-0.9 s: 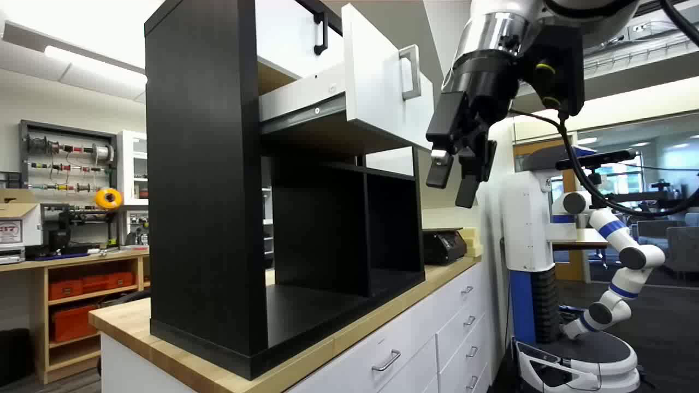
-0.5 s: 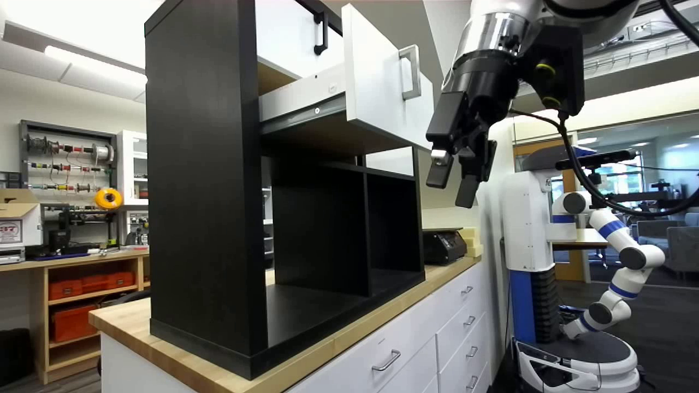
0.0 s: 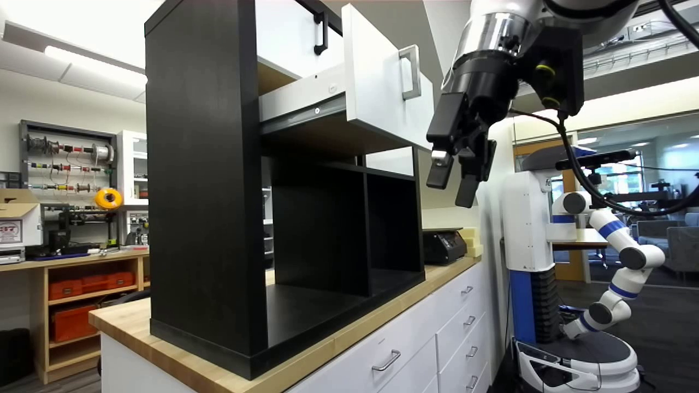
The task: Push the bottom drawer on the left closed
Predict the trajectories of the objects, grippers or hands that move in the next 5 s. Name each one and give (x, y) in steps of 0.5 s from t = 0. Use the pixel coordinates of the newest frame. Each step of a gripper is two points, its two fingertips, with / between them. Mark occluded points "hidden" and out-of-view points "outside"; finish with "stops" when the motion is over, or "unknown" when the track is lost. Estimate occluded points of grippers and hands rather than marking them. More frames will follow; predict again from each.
white drawer with silver handle: (356, 90) (356, 90) (356, 90) (356, 90) (356, 90) (356, 90) (356, 90) (355, 90) (351, 91) (340, 97) (324, 104)
gripper: (461, 206)/(436, 190) (455, 182)/(433, 171) (446, 144)/(422, 133) (438, 118)/(412, 106) (432, 100)/(406, 88) (427, 93)/(402, 81) (417, 94)/(403, 87) (411, 93)/(407, 92) (406, 95)/(402, 93) (381, 102)/(377, 101) (355, 110)/(351, 109)

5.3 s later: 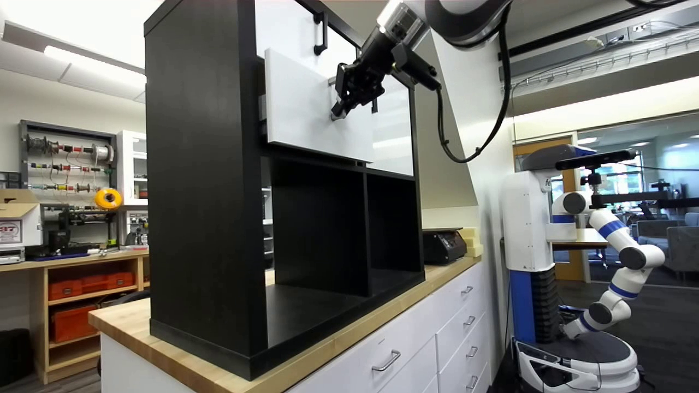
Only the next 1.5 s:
gripper: (340, 115)/(336, 114) (329, 125)/(322, 123) (342, 110)/(320, 105) (371, 114)/(342, 108)

